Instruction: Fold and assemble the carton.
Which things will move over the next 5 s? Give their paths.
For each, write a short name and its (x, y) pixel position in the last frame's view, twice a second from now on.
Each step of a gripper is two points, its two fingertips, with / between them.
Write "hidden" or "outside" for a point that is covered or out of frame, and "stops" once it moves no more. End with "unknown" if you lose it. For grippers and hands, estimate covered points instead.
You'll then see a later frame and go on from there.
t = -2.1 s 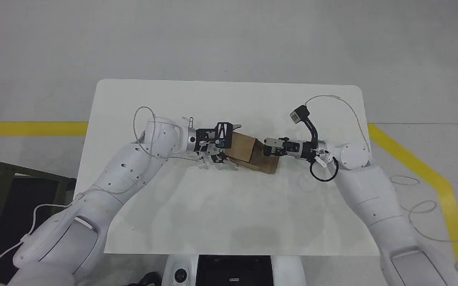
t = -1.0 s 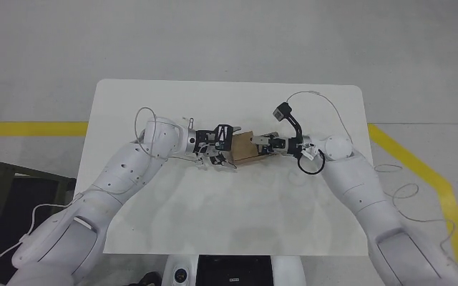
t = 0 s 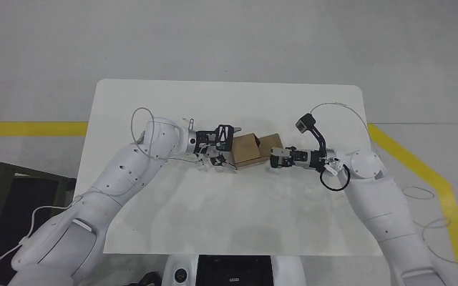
brown cardboard carton: (253, 149) (248, 148) (245, 147) (243, 145) (241, 140) (241, 141) (239, 142) (237, 145) stops
robot's left gripper: (240, 127)/(236, 170) (238, 127)/(234, 169) (237, 126)/(232, 169) (231, 122)/(229, 165) (214, 105)/(219, 147) (206, 99)/(215, 140) (210, 114)/(214, 157) (215, 125)/(217, 169) (217, 121)/(220, 163) (222, 124)/(224, 165) (224, 132)/(224, 159)
robot's right gripper: (273, 151)/(267, 157) (263, 148)/(256, 153) (271, 135)/(266, 140) (260, 139)/(256, 147) (257, 154)/(250, 160) (268, 129)/(266, 133) (257, 125)/(256, 131) (252, 141)/(250, 146) (254, 145)/(250, 149) stops

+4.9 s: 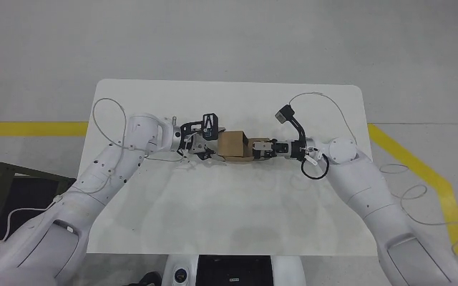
brown cardboard carton: (238, 147) (236, 145) (236, 145) (234, 144) (233, 144) (233, 146) (229, 145) (227, 144) (226, 144) (224, 142) (223, 141)
robot's left gripper: (224, 132)/(225, 159) (222, 130)/(223, 157) (222, 129)/(222, 157) (220, 127)/(220, 158) (219, 126)/(219, 158) (219, 127)/(219, 159) (217, 123)/(217, 165) (218, 124)/(218, 166) (218, 125)/(217, 166) (217, 126)/(216, 168) (214, 122)/(213, 163)
robot's right gripper: (255, 146)/(250, 149) (266, 156)/(258, 162) (257, 149)/(251, 154) (255, 140)/(249, 147) (259, 142)/(253, 149) (249, 144)/(243, 152) (245, 140)/(240, 147) (241, 138)/(234, 147) (239, 132)/(234, 143) (240, 125)/(237, 137) (235, 130)/(232, 143)

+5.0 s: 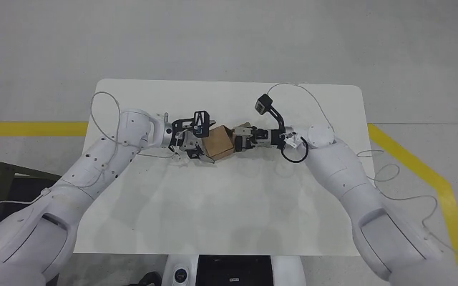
brown cardboard carton: (223, 141) (222, 140) (221, 140) (219, 140) (216, 140) (213, 141) stops
robot's left gripper: (214, 122)/(213, 163) (207, 116)/(208, 157) (197, 108)/(201, 150) (205, 114)/(208, 155) (207, 115)/(210, 156) (205, 116)/(207, 156) (203, 115)/(205, 156) stops
robot's right gripper: (235, 130)/(232, 143) (231, 143)/(226, 155) (237, 139)/(233, 150) (236, 133)/(231, 142) (227, 130)/(222, 141) (218, 130)/(214, 140) (212, 131)/(210, 141) (215, 128)/(214, 138) (237, 127)/(235, 136) (249, 138)/(247, 147) (242, 143)/(240, 154)

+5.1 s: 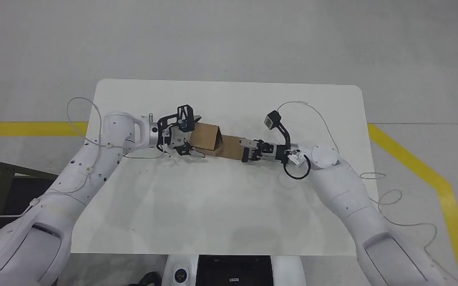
brown cardboard carton: (212, 141) (212, 140) (209, 139) (207, 140) (204, 141) stops
robot's right gripper: (241, 142)/(239, 153) (241, 139)/(238, 150) (236, 132)/(230, 145) (232, 128)/(224, 141) (219, 130)/(216, 141) (217, 132)/(215, 142) (213, 140)/(214, 145) (213, 144)/(215, 148) stops

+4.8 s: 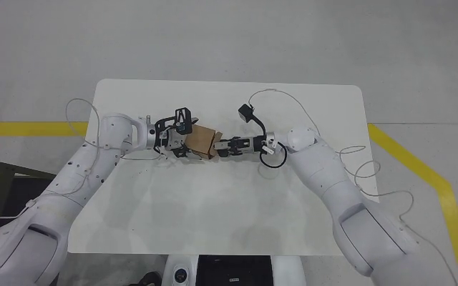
robot's right gripper: (214, 146)/(217, 149) (213, 146)/(217, 148) (212, 147)/(215, 149) (208, 145)/(212, 147) (211, 143)/(215, 145) (216, 137)/(220, 139) (218, 134)/(221, 136) (217, 134)/(220, 136) (216, 135)/(220, 138) (214, 130)/(218, 132) (219, 129)/(223, 131)

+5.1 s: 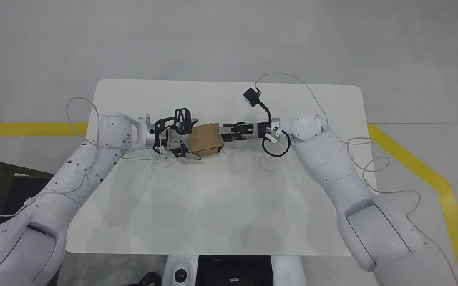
robot's left gripper: (197, 120)/(200, 160) (198, 120)/(202, 160) (198, 120)/(201, 160) (197, 119)/(201, 159) (199, 121)/(202, 161) (202, 122)/(204, 162) (201, 122)/(203, 162) (202, 121)/(204, 161) (203, 120)/(205, 161) (202, 119)/(204, 159) (188, 108)/(195, 150)
robot's right gripper: (217, 131)/(221, 133) (210, 136)/(214, 137) (214, 133)/(217, 135) (212, 131)/(215, 133) (211, 131)/(213, 132) (211, 131)/(214, 132) (211, 129)/(215, 131) (220, 128)/(221, 129) (217, 130)/(217, 131) (217, 131)/(217, 131) (226, 126)/(230, 127)

